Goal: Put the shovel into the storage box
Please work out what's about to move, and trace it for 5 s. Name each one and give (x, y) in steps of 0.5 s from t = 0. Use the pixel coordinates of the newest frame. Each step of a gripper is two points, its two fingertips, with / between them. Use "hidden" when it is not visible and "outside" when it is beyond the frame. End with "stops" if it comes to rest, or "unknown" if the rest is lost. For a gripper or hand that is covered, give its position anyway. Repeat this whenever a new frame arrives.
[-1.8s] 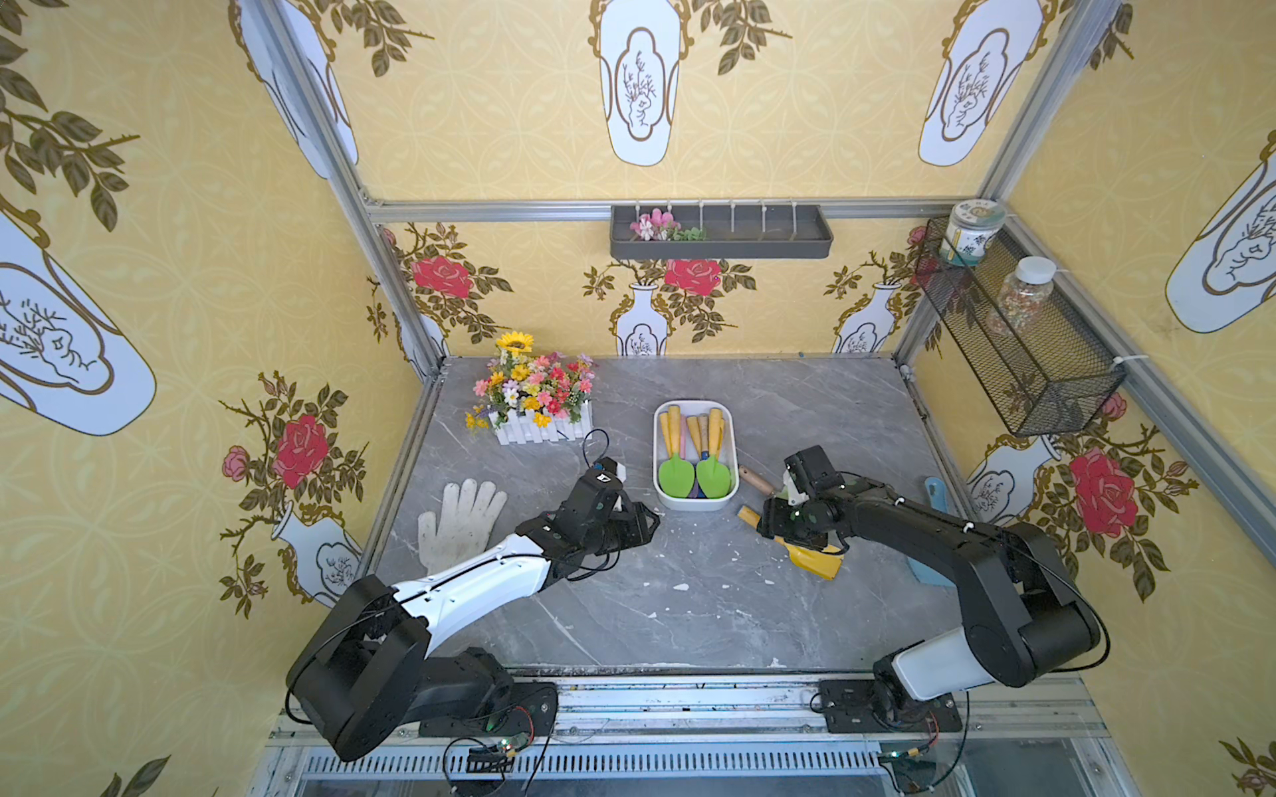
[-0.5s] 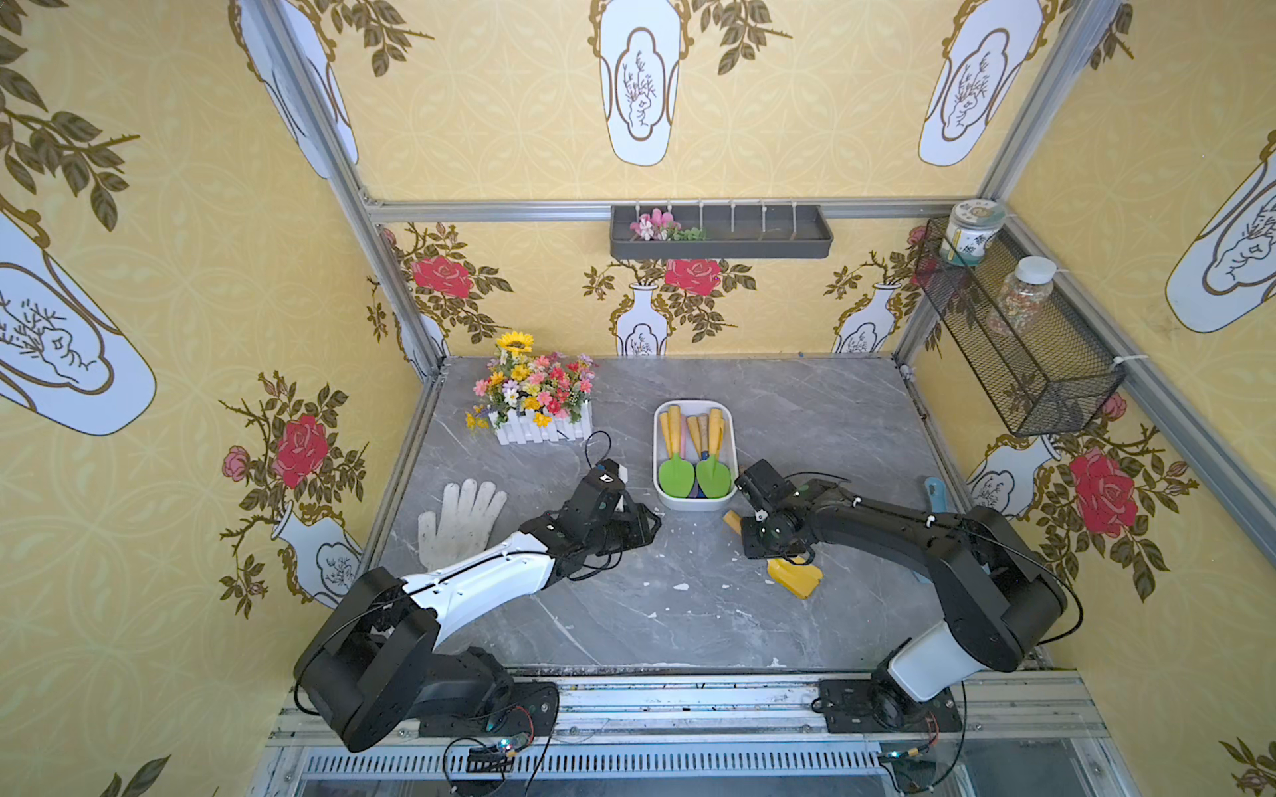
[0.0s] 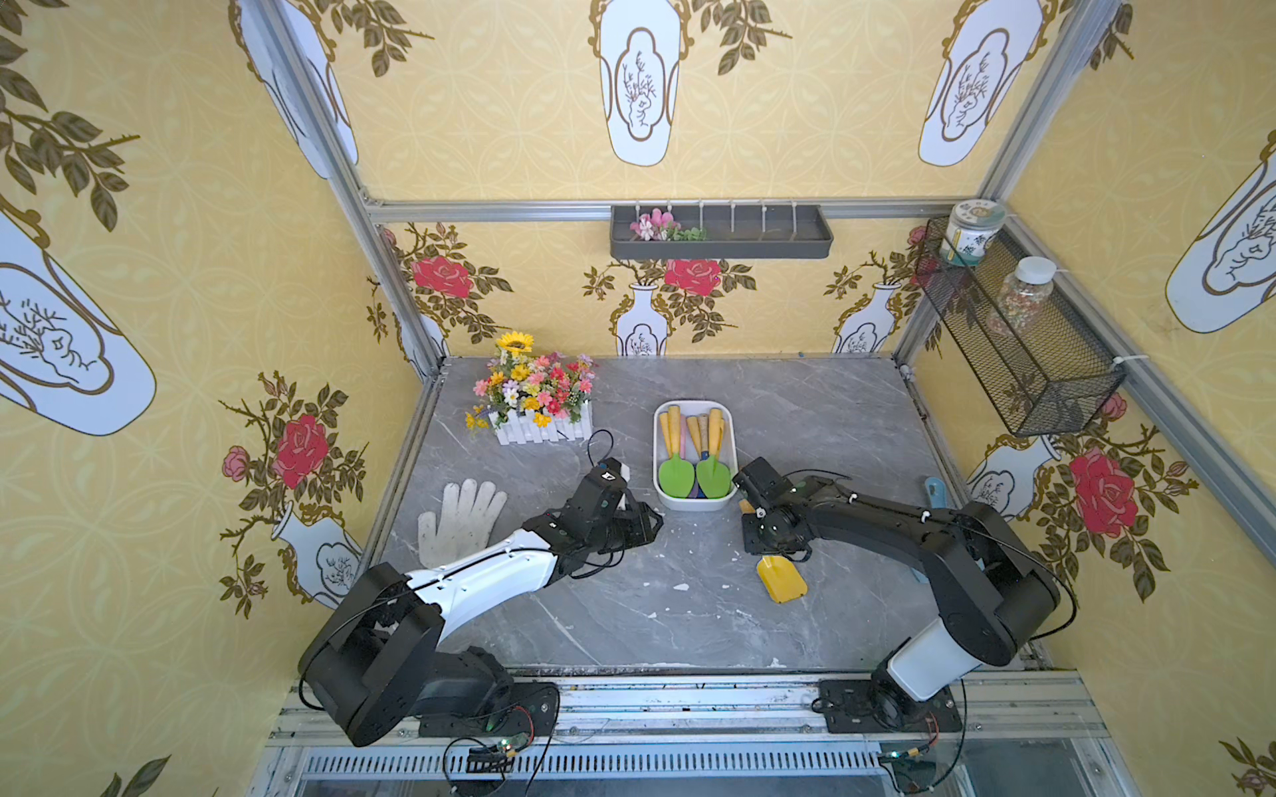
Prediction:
yellow shovel: (772, 552) (766, 550) (754, 507) (731, 464) (713, 442) (710, 446) stops
robot's left gripper: (648, 525)/(665, 520) (648, 525)/(665, 521) (646, 521)/(663, 516) (641, 520)/(658, 515) (636, 522)/(653, 516) (635, 524)/(653, 518) (636, 524)/(654, 519) (639, 520)/(657, 514) (646, 516)/(665, 511) (668, 509)/(687, 504) (681, 513)/(699, 510)
robot's right gripper: (754, 544)/(769, 543) (756, 539)/(763, 539) (755, 504)/(764, 504) (717, 445)/(725, 445) (709, 427)/(716, 426) (708, 435)/(716, 434) (702, 429)/(720, 428) (704, 441)/(726, 440) (718, 461)/(746, 459) (759, 473)/(793, 477) (756, 478)/(788, 481)

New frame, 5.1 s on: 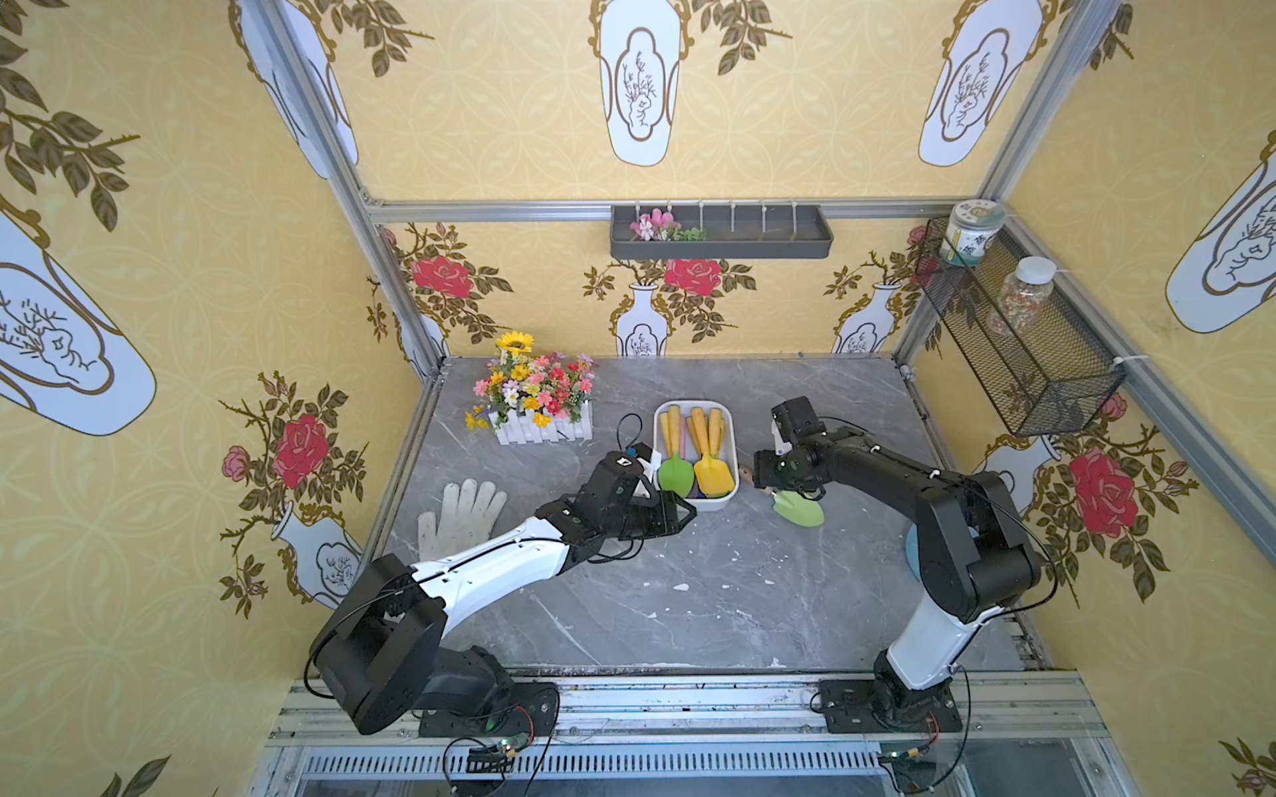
light green shovel with wooden handle: (784, 498) (784, 498) (777, 498) (773, 496) (772, 496) (768, 494) (740, 472) (694, 451) (683, 448) stops
robot's left gripper: (680, 515)/(698, 511) (679, 516)/(697, 513) (679, 517)/(697, 513) (678, 520)/(696, 516) (676, 521)/(694, 517) (672, 520)/(691, 516) (654, 517)/(674, 511) (640, 522)/(660, 516) (633, 525)/(654, 518) stops
robot's right gripper: (754, 478)/(785, 480) (746, 483)/(772, 483) (759, 482)/(774, 482) (761, 483)/(774, 483) (761, 485)/(774, 485) (760, 482)/(770, 482) (731, 454)/(742, 453) (684, 433)/(695, 432) (676, 434)/(686, 433) (672, 438)/(689, 437) (680, 442)/(707, 440)

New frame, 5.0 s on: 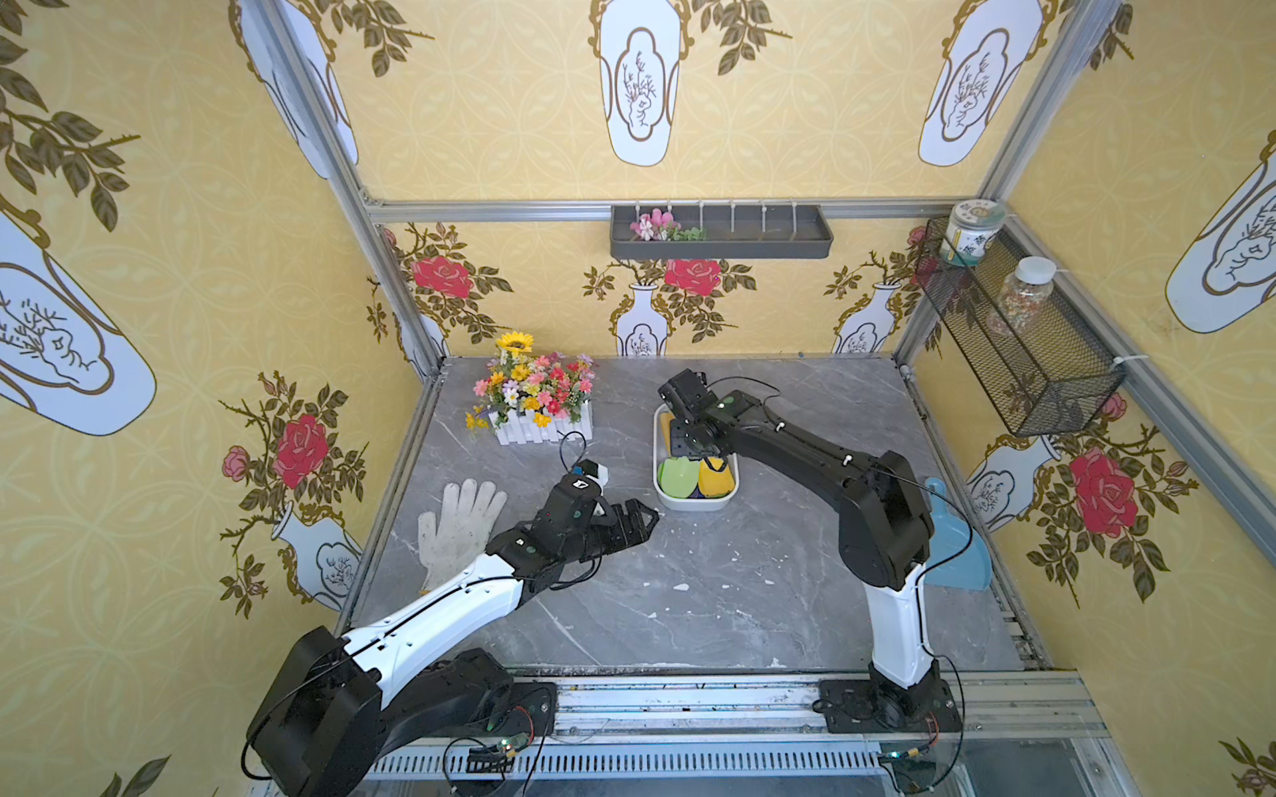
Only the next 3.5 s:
robot's left gripper: (625, 528)/(660, 516) (606, 502)/(646, 485) (522, 470)/(568, 449) (460, 495)/(507, 472) (466, 504)/(514, 485) (464, 494)/(512, 476) stops
robot's right gripper: (680, 442)/(707, 440) (709, 457)/(756, 456) (795, 456)/(844, 466) (836, 471)/(887, 482) (836, 488)/(887, 496) (828, 482)/(876, 489) stops

